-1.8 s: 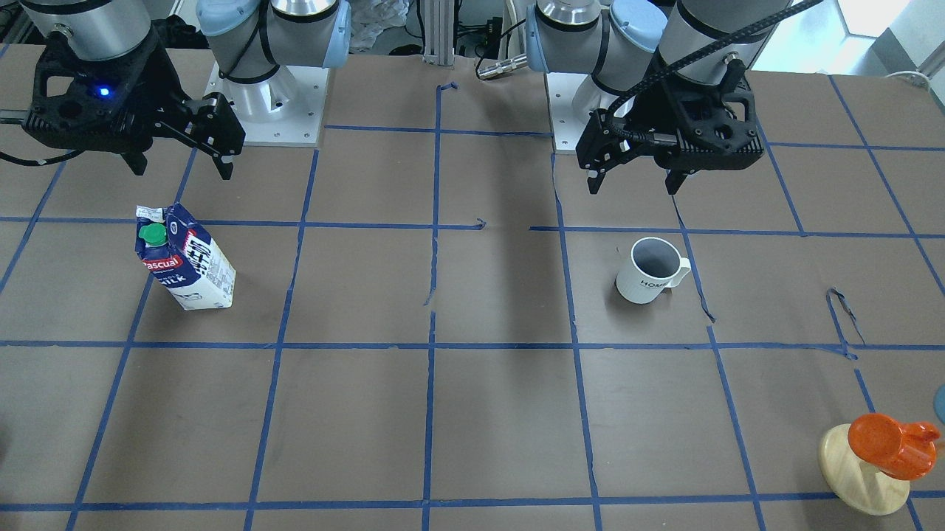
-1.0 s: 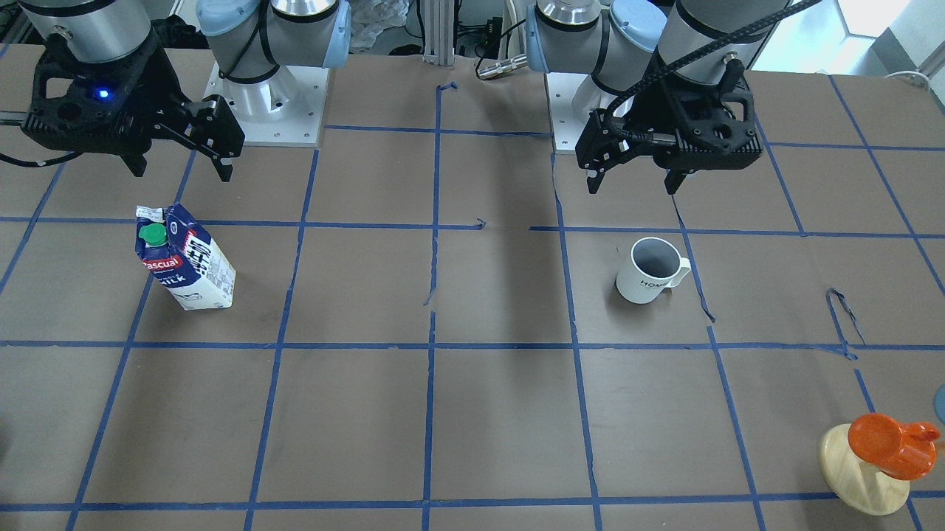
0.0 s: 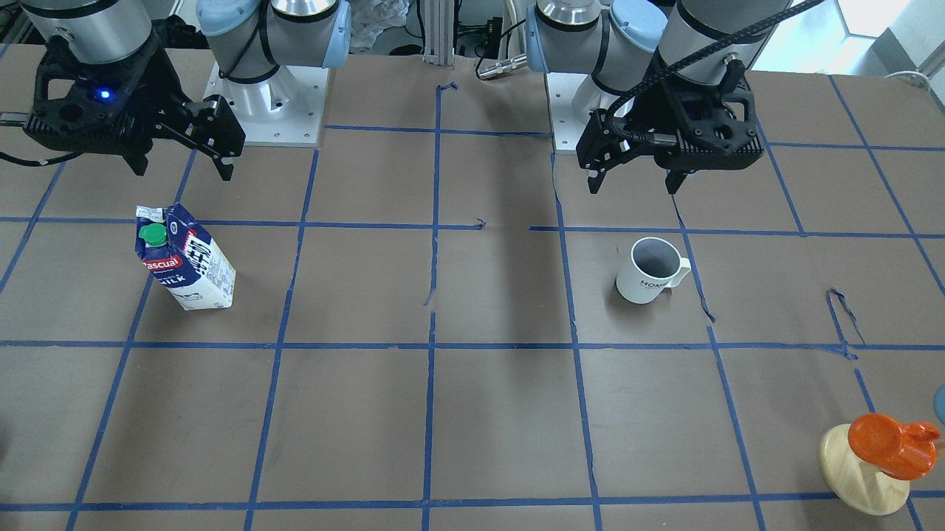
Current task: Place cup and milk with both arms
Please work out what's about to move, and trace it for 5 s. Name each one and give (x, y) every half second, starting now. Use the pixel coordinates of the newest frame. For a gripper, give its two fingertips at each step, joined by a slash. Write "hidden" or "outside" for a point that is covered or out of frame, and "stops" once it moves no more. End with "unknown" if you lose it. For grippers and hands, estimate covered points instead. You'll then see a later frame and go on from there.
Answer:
blue and white milk carton: (186, 261) (186, 261) (186, 261) (186, 261) (186, 261) (186, 261) (186, 261) (186, 263) (186, 264) (188, 270) (193, 283)
white mug: (650, 270) (650, 270) (650, 270) (650, 270) (650, 270) (650, 270) (650, 270) (648, 274) (646, 280) (632, 292) (591, 318)
robot's left gripper: (665, 189)/(594, 189) (665, 189)/(594, 189) (668, 188)/(598, 189) (673, 207)/(612, 208) (682, 222)/(630, 221) (660, 240)/(612, 240) (649, 255)/(606, 255) (634, 258)/(624, 258) (640, 262)/(637, 262) (622, 278)/(619, 278) (592, 297)/(590, 299)
robot's right gripper: (225, 173)/(147, 167) (223, 174)/(145, 167) (207, 184)/(131, 176) (178, 194)/(107, 189) (191, 216)/(123, 218) (192, 223)/(126, 226) (191, 229)/(126, 231) (194, 230)/(136, 231) (188, 233)/(143, 234) (177, 235)/(151, 235) (171, 244)/(145, 245)

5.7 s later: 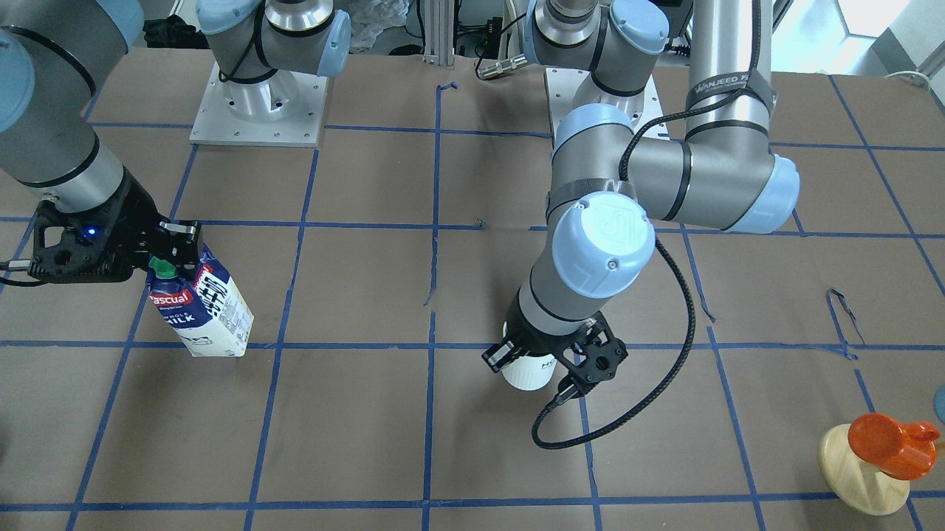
blue and white milk carton: (201, 302) (199, 302) (198, 301) (197, 301) (203, 302) (262, 315) (322, 328) (348, 328) (365, 326) stops
white mug: (532, 357) (494, 351) (457, 344) (426, 338) stops
robot's left gripper: (516, 351)/(513, 353) (444, 355)/(442, 357) (413, 341)/(411, 342) (405, 338)/(402, 340) (425, 327)/(391, 351) (501, 281)/(442, 310) (596, 213)/(528, 227) (673, 204)/(602, 203) (683, 215)/(612, 212) (676, 200)/(608, 198) (679, 192)/(611, 191)
robot's right gripper: (191, 268)/(165, 269) (193, 270)/(167, 270) (190, 269)/(164, 269) (189, 269)/(163, 269) (191, 269)/(165, 269) (232, 278)/(206, 277) (317, 298)/(291, 297) (353, 300)/(328, 301) (367, 302)/(343, 302) (369, 304)/(344, 304) (380, 302)/(323, 299)

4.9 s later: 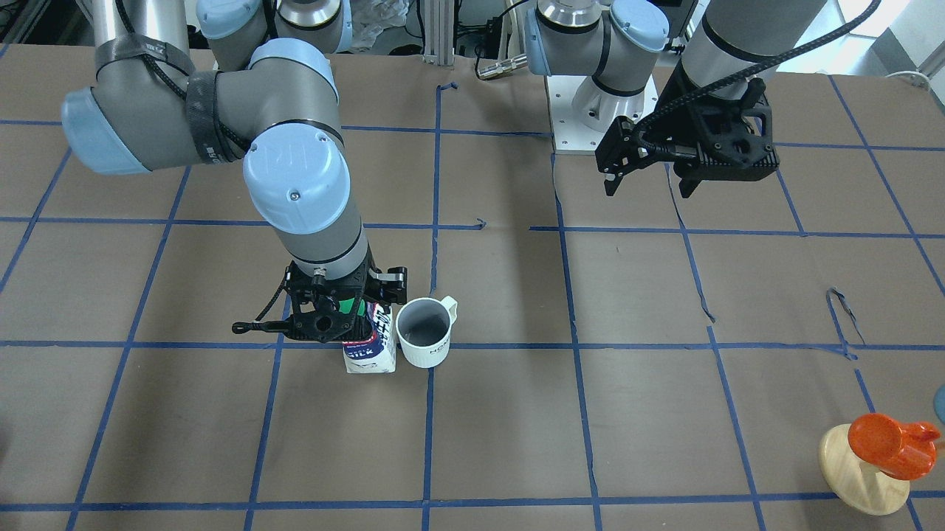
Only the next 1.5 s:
robot's right gripper: (378, 303)/(331, 302) (356, 272)/(287, 268) (272, 238)/(198, 233) (245, 219)/(170, 216)

